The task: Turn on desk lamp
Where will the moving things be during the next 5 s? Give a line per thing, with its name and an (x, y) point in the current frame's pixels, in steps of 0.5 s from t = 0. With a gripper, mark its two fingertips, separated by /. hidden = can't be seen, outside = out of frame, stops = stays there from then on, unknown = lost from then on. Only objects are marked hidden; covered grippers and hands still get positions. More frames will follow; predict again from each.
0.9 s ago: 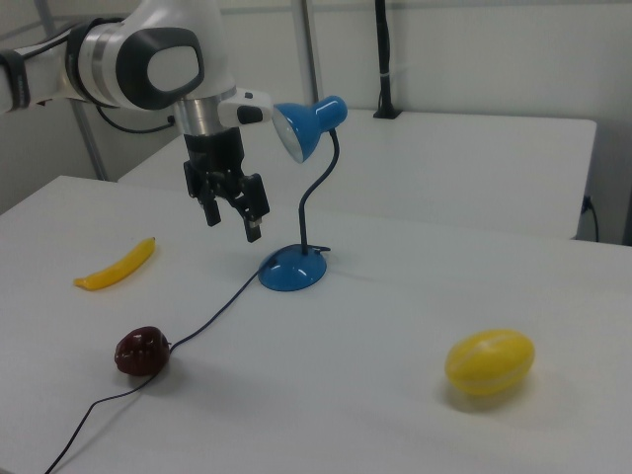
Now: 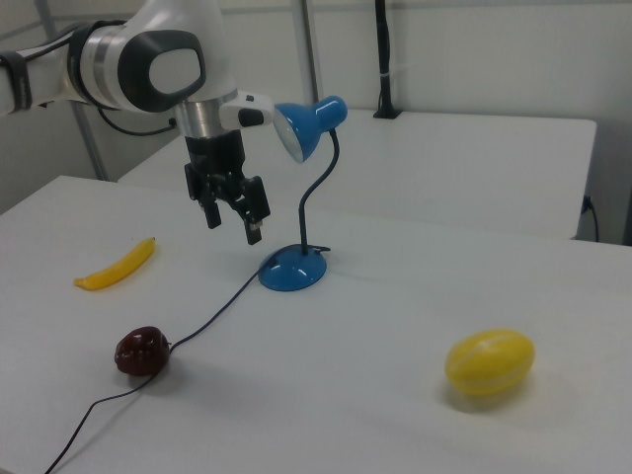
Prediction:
gripper: (266, 240)/(230, 227) (270, 238)/(235, 224) (280, 242)/(250, 231) (290, 238)/(280, 231) (293, 236)/(293, 236) (287, 248)/(287, 248) (288, 257)/(288, 257) (294, 261)/(293, 261) (294, 256)/(294, 256) stops

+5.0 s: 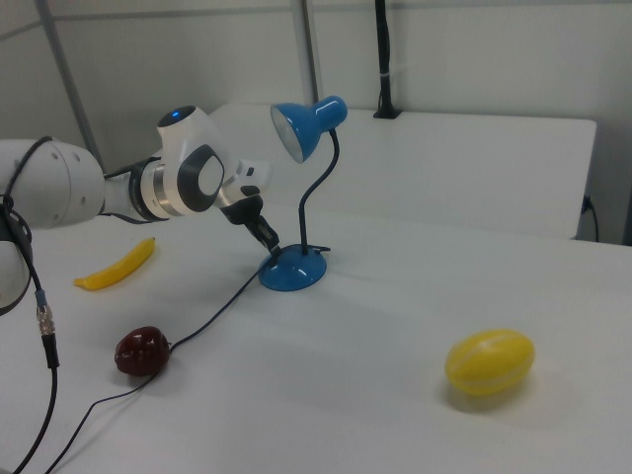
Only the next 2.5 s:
gripper: (291, 255)/(290, 255) (288, 258)/(288, 258) (288, 259)/(288, 258) (289, 259)/(289, 259) (279, 243)/(279, 242) (244, 246)/(242, 246)

